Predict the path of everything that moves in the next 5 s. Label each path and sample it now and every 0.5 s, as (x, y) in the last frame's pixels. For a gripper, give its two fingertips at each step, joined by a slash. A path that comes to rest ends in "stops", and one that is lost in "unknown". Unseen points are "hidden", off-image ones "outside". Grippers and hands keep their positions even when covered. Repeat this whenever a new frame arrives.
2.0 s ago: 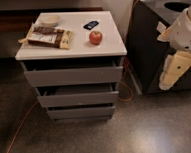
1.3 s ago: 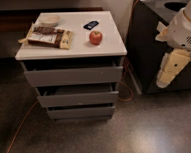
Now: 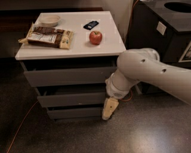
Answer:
robot gripper: (106, 81)/(104, 119) (102, 86)/(101, 122) (98, 91)/(97, 126) (97, 95)/(96, 127) (97, 99)/(95, 128) (95, 102)/(94, 128) (94, 104)/(93, 129) (94, 106)/(94, 130) (94, 107)/(94, 131) (95, 106)/(95, 129) (95, 105)/(95, 127)

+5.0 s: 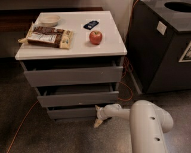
gray drawer: (81, 110) (81, 110) (81, 110) (81, 110) (81, 111) (81, 112) (81, 113) (80, 116) (80, 117) stops
robot gripper: (95, 105)/(95, 127) (96, 105)/(95, 126) (97, 104)/(96, 124) (95, 105)/(94, 117) (95, 107)/(94, 115) (95, 108)/(95, 115) (95, 109)/(95, 116) (94, 115)/(94, 122) (94, 116)/(94, 123) (94, 117)/(94, 124) (94, 118)/(94, 125)

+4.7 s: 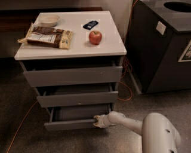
gray drawer: (80, 117) (80, 118) (80, 119) (80, 120) (81, 120) stops
robot gripper: (94, 117)/(94, 124) (94, 119)/(93, 126) (93, 121)/(93, 128) (92, 121)/(92, 132) (91, 116)/(90, 143) (91, 117)/(91, 134) (92, 118)/(91, 126) (92, 119)/(92, 121) (94, 119)/(94, 121) (95, 120)/(95, 122) (95, 122)/(95, 124)

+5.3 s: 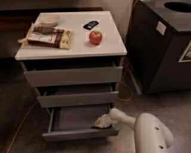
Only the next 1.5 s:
gray drawer: (81, 122) (81, 123) (81, 125) (81, 126)
robot gripper: (95, 124)/(95, 126) (94, 127)/(94, 128) (93, 130)/(93, 131) (93, 131)/(93, 133)

